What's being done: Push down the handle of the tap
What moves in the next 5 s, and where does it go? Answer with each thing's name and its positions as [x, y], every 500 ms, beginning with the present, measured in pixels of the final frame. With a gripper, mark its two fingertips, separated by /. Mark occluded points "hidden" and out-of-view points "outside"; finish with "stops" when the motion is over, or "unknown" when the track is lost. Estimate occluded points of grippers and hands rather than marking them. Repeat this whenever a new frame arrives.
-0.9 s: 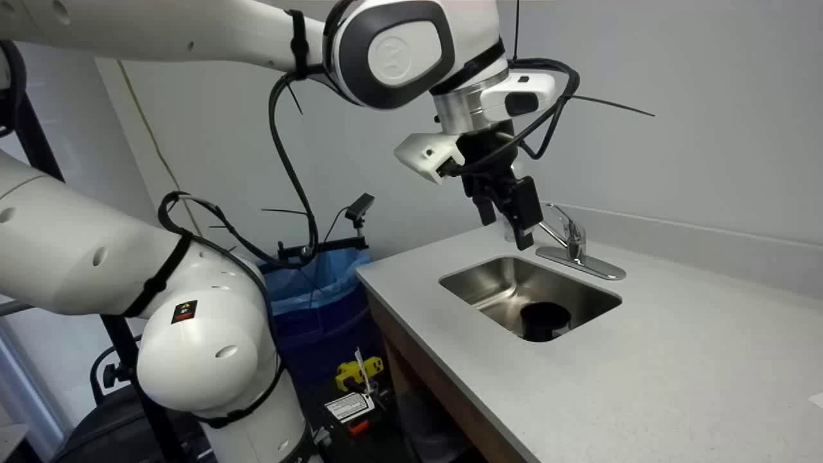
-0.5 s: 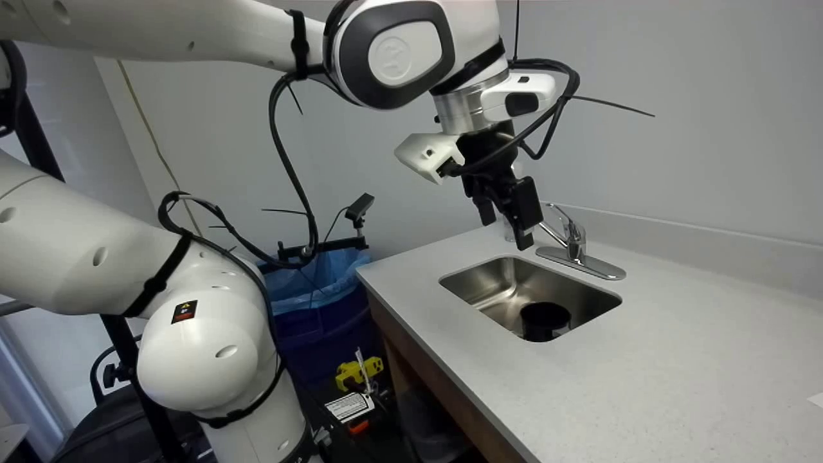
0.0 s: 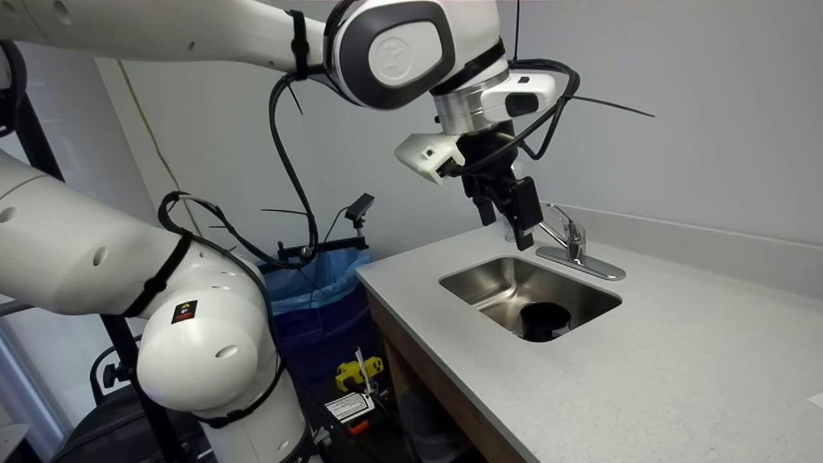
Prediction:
gripper: [526, 246]/[492, 225] [526, 247]/[492, 225] [517, 256]/[484, 236] [518, 251]/[486, 236] [526, 249]/[495, 234] [526, 249]/[495, 234] [526, 252]/[494, 238] [527, 242]/[496, 230] [541, 229]/[512, 219] [557, 217]/[530, 206] [558, 214]/[533, 203]

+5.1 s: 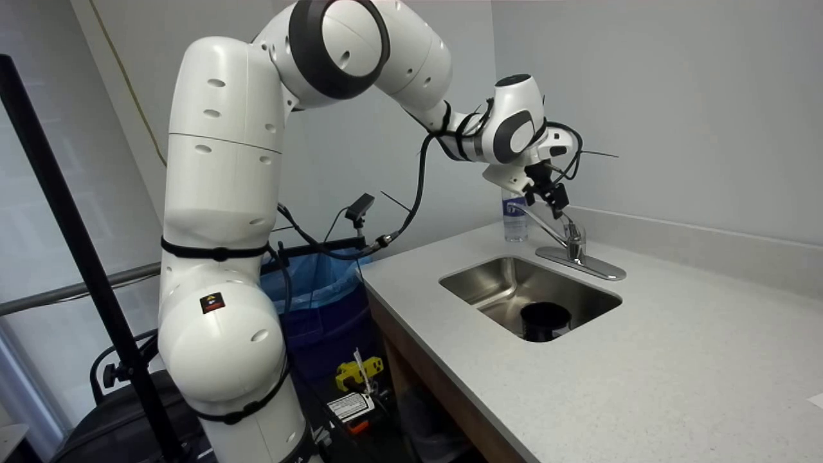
gripper: [557, 216]/[532, 204] [565, 211]/[541, 198] [578, 224]/[554, 212] [586, 235]/[561, 223] [583, 244]/[558, 233] [581, 241]/[556, 229] [571, 201]/[545, 189] [553, 179]/[527, 167] [542, 173]/[514, 162] [537, 169]/[508, 158] [537, 170]/[508, 159]

